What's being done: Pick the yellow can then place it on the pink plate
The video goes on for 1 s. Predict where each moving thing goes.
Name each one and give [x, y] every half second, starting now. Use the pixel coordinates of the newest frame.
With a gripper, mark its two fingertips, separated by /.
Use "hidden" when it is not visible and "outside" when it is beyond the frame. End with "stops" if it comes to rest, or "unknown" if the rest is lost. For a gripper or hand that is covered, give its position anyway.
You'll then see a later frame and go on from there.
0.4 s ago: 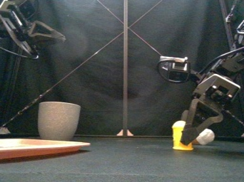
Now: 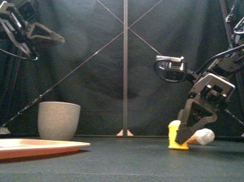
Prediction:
yellow can: [178, 135] [169, 128] [129, 95]
right gripper: [179, 143]/[177, 138] [169, 136]/[168, 132] [127, 98]/[128, 98]

